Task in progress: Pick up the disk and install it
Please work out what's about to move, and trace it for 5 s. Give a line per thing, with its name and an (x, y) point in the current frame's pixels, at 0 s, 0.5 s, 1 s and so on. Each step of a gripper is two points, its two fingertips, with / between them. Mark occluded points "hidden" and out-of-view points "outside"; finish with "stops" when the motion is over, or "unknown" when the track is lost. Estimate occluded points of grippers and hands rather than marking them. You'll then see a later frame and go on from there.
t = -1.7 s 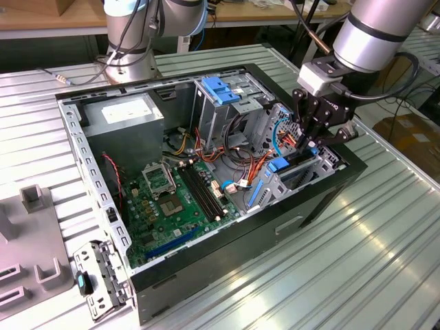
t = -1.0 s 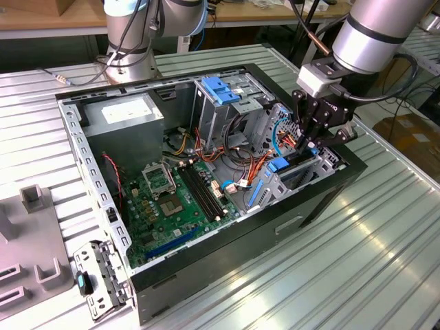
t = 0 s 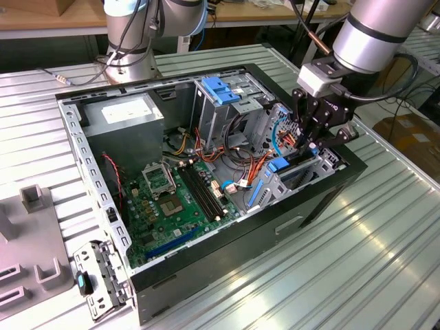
gripper: (301, 144)/(306, 149) (302, 142)/(308, 147) (305, 144)/(305, 145) (305, 144)/(305, 145) (305, 144)/(305, 145) (304, 145)/(305, 145) (305, 143)/(305, 143) (307, 140)/(307, 141) (309, 136)/(309, 136) (312, 131)/(312, 131) (313, 128)/(313, 128)

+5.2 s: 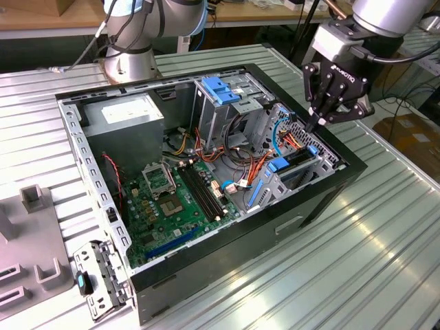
gripper: (313, 127)/(313, 128) (312, 127)/(313, 127) (309, 124)/(310, 124) (308, 123)/(308, 124) (305, 124)/(306, 124) (304, 124)/(305, 125) (302, 123)/(302, 124) (296, 116)/(297, 116) (294, 112)/(295, 113) (295, 112)/(295, 112) (291, 108)/(291, 108)

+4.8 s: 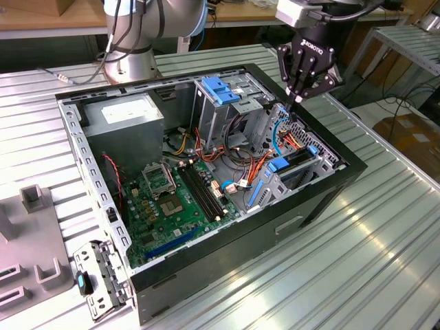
gripper: (292, 109)/(292, 109) (292, 109)/(295, 111) (288, 107)/(299, 114) (289, 110)/(300, 116) (291, 114)/(302, 119) (296, 118)/(299, 119) (298, 121)/(299, 121) (295, 123)/(302, 125) (297, 126)/(300, 127) (297, 130)/(300, 131) (293, 131)/(295, 132)

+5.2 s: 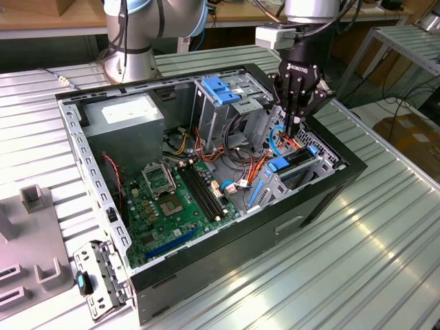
gripper: (291, 131)/(294, 133) (291, 134)/(293, 135) (293, 137)/(295, 138) (294, 139)/(296, 141) (296, 143)/(298, 144) (298, 147)/(300, 149) stops

